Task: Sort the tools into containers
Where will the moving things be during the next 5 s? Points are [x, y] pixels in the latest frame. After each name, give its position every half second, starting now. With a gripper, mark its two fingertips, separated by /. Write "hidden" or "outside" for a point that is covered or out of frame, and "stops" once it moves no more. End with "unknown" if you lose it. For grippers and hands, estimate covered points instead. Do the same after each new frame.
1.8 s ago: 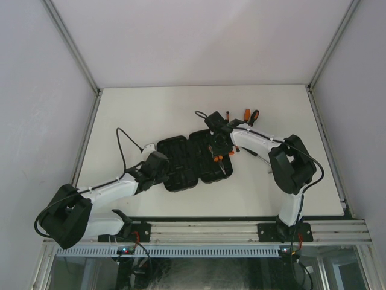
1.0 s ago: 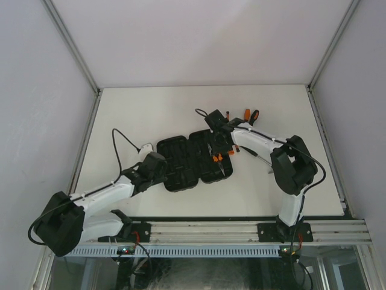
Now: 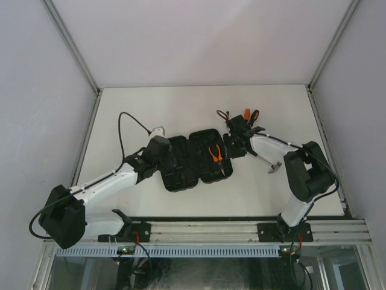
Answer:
orange-handled pliers: [217, 158] [215, 161] [213, 164] stops
robot's left gripper: [170, 161]/[175, 161] [178, 156]/[182, 155] [190, 152]/[194, 152] [195, 154]/[198, 154] [199, 154]/[201, 154] [201, 154]/[203, 154] [202, 156]/[204, 156] [205, 154]/[207, 154] stops
robot's right gripper: [226, 157]/[231, 157] [220, 167]/[224, 167] [223, 159]/[226, 158] [215, 155]/[218, 155] stops

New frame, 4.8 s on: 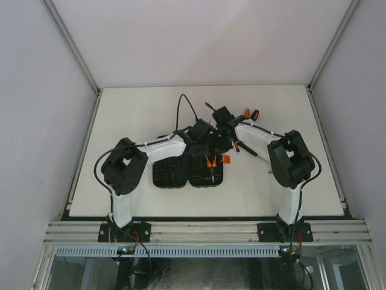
black plastic tool case: [188, 161] [188, 161] [188, 160] [188, 159] [188, 158] [186, 162] [183, 174] [181, 181] stops
orange-handled pliers: [212, 165] [211, 164] [211, 164] [211, 163] [211, 162] [209, 165] [207, 176] [206, 182] stops
robot's left gripper: [207, 155]/[207, 155] [206, 156]/[206, 156] [206, 157]/[206, 157] [206, 157]/[206, 157] [206, 156]/[206, 156] [205, 156]/[205, 156] [200, 166]/[200, 166] [199, 176]/[201, 176] [196, 166]/[197, 166] [198, 171]/[199, 171] [197, 172]/[199, 172]
robot's right gripper: [215, 156]/[216, 156] [216, 157]/[216, 157] [215, 158]/[216, 158] [215, 158]/[215, 158] [215, 157]/[215, 157] [214, 157]/[214, 157] [210, 166]/[210, 166] [209, 174]/[210, 174] [210, 164]/[211, 164] [209, 169]/[210, 169] [209, 171]/[210, 171]

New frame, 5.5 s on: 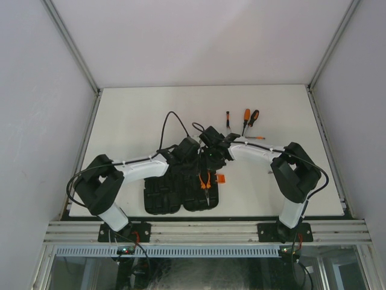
black plastic tool case: [181, 183] [181, 183] [181, 183] [181, 183] [181, 182] [181, 182] [181, 181] [181, 181] [184, 177] stops
orange-handled pliers: [206, 185] [206, 185] [206, 185] [206, 185] [205, 184] [205, 184] [205, 184] [205, 183] [208, 179] stops
robot's left gripper: [199, 172]/[200, 173] [199, 173]/[200, 173] [199, 173]/[200, 173] [200, 174]/[200, 174] [199, 175]/[199, 175] [200, 175]/[200, 175] [200, 173]/[200, 173] [199, 171]/[199, 171] [188, 159]/[189, 159] [160, 172]/[163, 172] [147, 182]/[156, 180]
robot's right gripper: [209, 171]/[209, 171] [209, 171]/[209, 171] [209, 171]/[209, 171] [209, 173]/[209, 173] [210, 174]/[210, 174] [209, 174]/[210, 174] [210, 173]/[210, 173] [209, 170]/[209, 170] [210, 164]/[210, 164] [211, 152]/[214, 151] [201, 164]/[205, 162]

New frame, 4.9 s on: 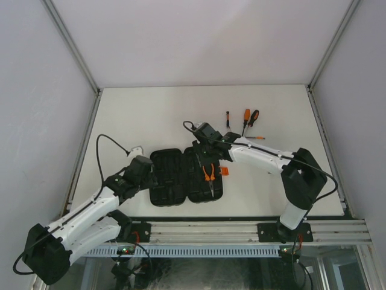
claw hammer with black grip: [260, 157] [260, 157] [260, 157] [260, 157] [260, 157] [260, 157] [260, 156] [261, 156] [261, 156] [256, 157] [251, 160]
robot's left gripper: [147, 181]/[155, 178] [151, 184]/[159, 182] [154, 185]/[162, 183] [148, 183]/[156, 180] [146, 178]/[154, 175] [149, 179]/[158, 177] stops
robot's right gripper: [201, 162]/[205, 160] [203, 168]/[205, 168] [205, 165]/[206, 164] [201, 154]/[207, 152] [229, 147]/[237, 145] [256, 157]/[267, 158] [256, 155]/[268, 155] [256, 156]/[267, 156] [257, 156]/[265, 156] [253, 159]/[255, 158] [249, 161]/[250, 161]

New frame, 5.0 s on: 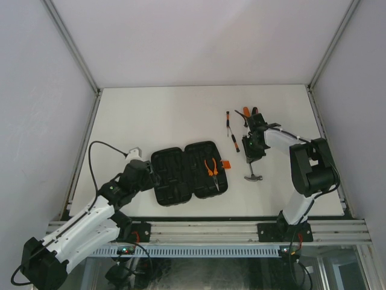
claw hammer with black grip: [250, 160] [251, 164] [242, 166] [239, 163] [239, 163] [238, 163] [236, 162] [236, 162] [239, 163] [241, 162] [231, 161]
robot's left gripper: [151, 180]/[159, 177] [150, 171]/[158, 168] [158, 161]/[170, 158] [176, 150]/[187, 148] [199, 142]/[210, 141] [215, 143]/[226, 143] [226, 139]/[235, 139] [236, 143]/[240, 143] [239, 144]/[240, 144] [240, 140]/[241, 140] [229, 140]/[229, 140]
robot's right gripper: [249, 161]/[250, 161] [250, 164]/[251, 164] [241, 165]/[242, 165] [238, 164]/[239, 164] [238, 165]/[239, 164] [237, 165]/[238, 164] [235, 164]/[235, 163] [234, 164]/[235, 164] [239, 165]/[240, 165] [241, 162]/[242, 161] [231, 163]/[235, 161]

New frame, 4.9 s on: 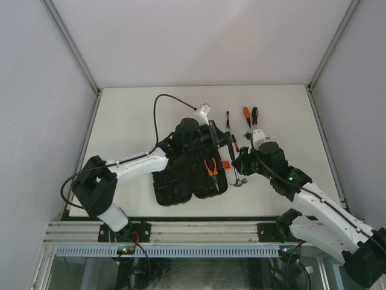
claw hammer with black grip: [233, 161] [216, 164] [205, 166] [201, 168] [201, 167] [207, 165] [212, 162] [214, 162] [214, 161] [212, 163] [207, 164]
robot's left gripper: [231, 139]/[232, 139] [212, 143]/[213, 143] [200, 145]/[200, 145] [195, 147]/[195, 147] [192, 148]/[197, 146] [184, 148]/[195, 144] [166, 156]/[180, 152] [157, 166]/[171, 162] stops
robot's right gripper: [233, 162]/[236, 161] [218, 171]/[223, 167] [208, 180]/[212, 176] [203, 180]/[204, 179] [203, 179]/[204, 179] [206, 176]/[206, 176] [214, 173]/[214, 173] [215, 173]/[215, 173] [212, 173]/[212, 173] [214, 177]/[214, 177] [204, 176]/[205, 176]

